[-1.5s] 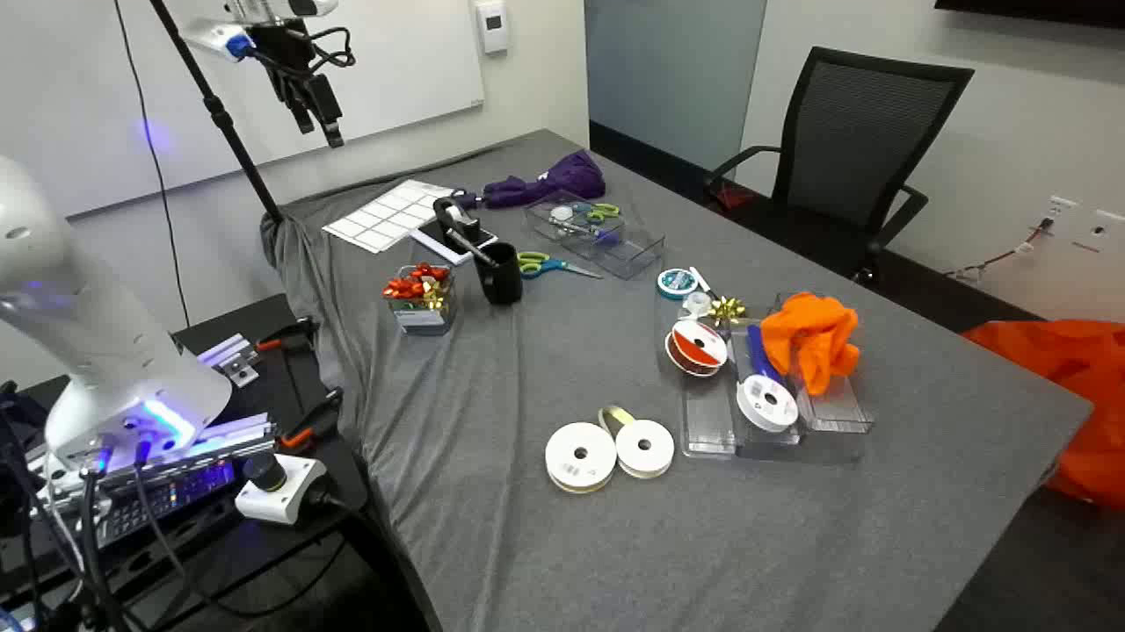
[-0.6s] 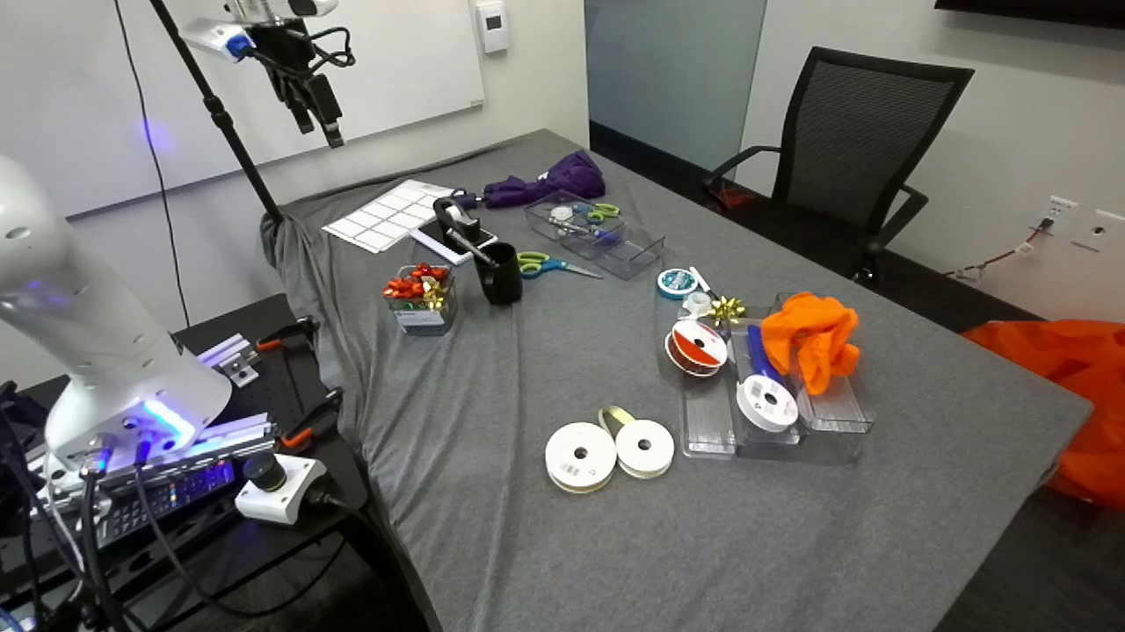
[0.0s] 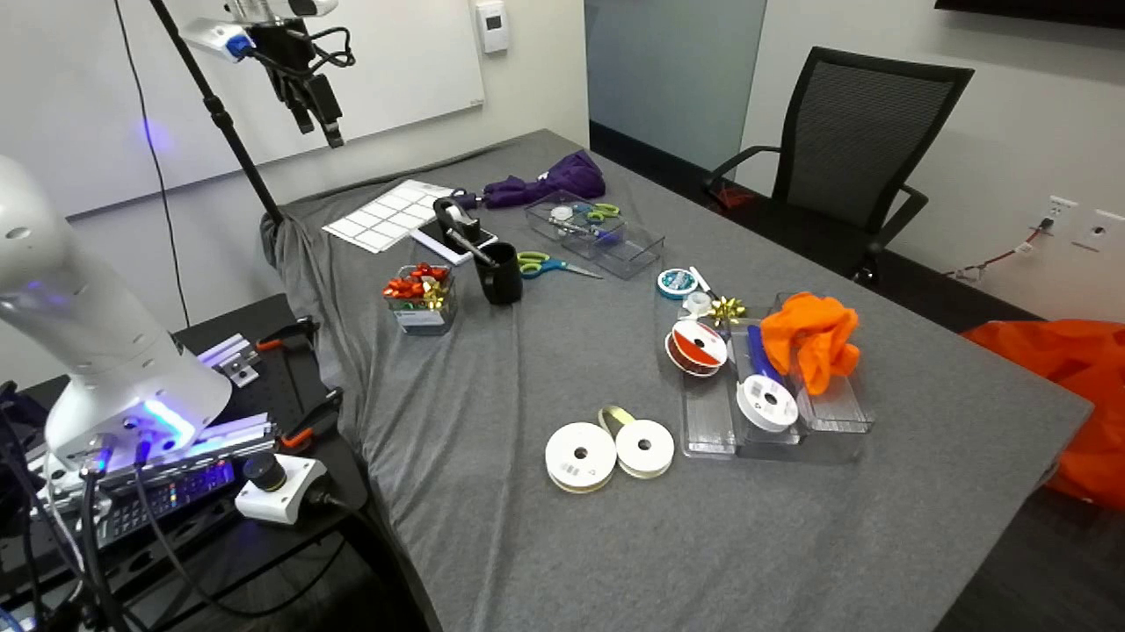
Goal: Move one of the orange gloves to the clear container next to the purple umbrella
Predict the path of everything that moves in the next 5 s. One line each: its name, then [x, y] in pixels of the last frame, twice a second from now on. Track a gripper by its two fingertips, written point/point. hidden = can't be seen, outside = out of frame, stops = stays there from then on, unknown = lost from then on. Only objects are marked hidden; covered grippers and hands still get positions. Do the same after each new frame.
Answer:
gripper: [339, 142]/[311, 130] [365, 123]/[340, 108] [444, 104]/[427, 83] [518, 94]/[504, 72] [557, 125]/[548, 110] [557, 124]/[549, 109] [608, 150]/[601, 131] [678, 189]/[672, 164] [745, 222]/[737, 197] [776, 254]/[766, 230] [768, 258]/[759, 230]

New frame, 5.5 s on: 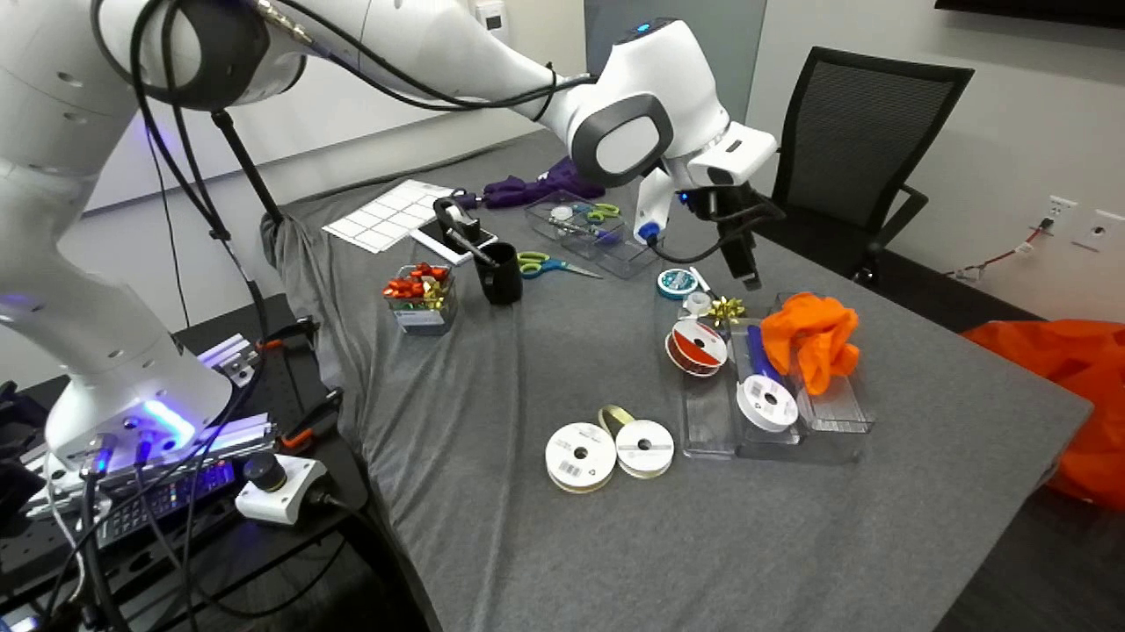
orange glove: [807, 325] [807, 325] [807, 325] [807, 325] [809, 325] [810, 325] [814, 318] [815, 298] [812, 289] [810, 286] [794, 293]
gripper: [757, 285]/[750, 249] [769, 305]/[762, 270] [773, 324]/[768, 289] [781, 336]/[777, 302] [782, 348]/[778, 321] [782, 345]/[781, 336] [792, 335]/[792, 334] [814, 301]/[814, 301] [803, 294]/[803, 294] [784, 295]/[784, 294] [769, 304]/[769, 303]

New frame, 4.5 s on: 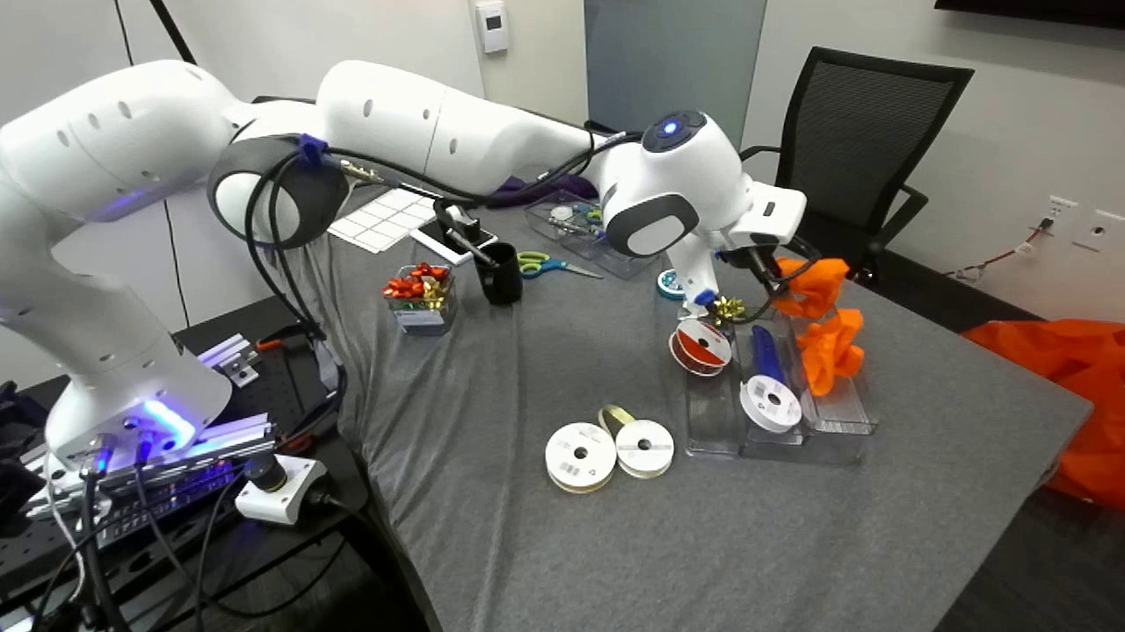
orange glove: [810, 286] [793, 293] [775, 301] [753, 299] [724, 280] [690, 253] [636, 200] [613, 203] [610, 216] [607, 212] [617, 203]
gripper: [784, 295]/[783, 294] [768, 305]/[767, 304] [738, 313]/[738, 312] [735, 315]/[734, 315] [726, 304]/[726, 303] [670, 246]/[670, 246] [621, 193]/[620, 192] [599, 200]/[598, 200] [596, 214]/[596, 213] [594, 209]/[593, 209] [602, 195]/[602, 195]

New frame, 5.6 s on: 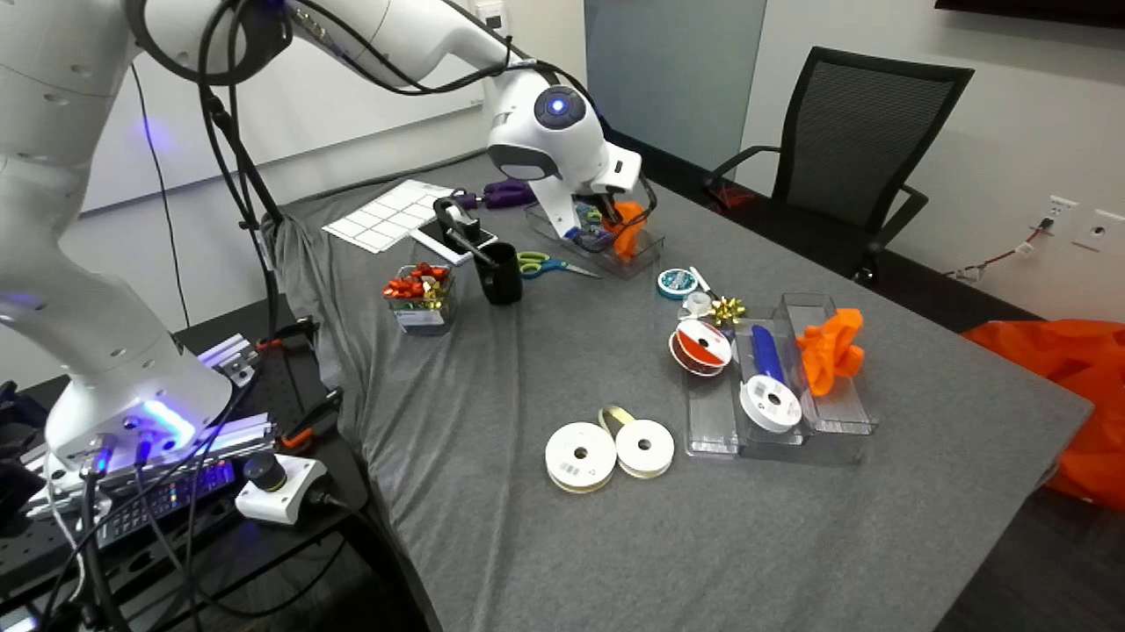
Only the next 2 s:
gripper: [612, 219]/[611, 219] [616, 234]/[607, 220] [631, 227]/[612, 199] [640, 205]/[617, 178] [636, 186]/[609, 162]

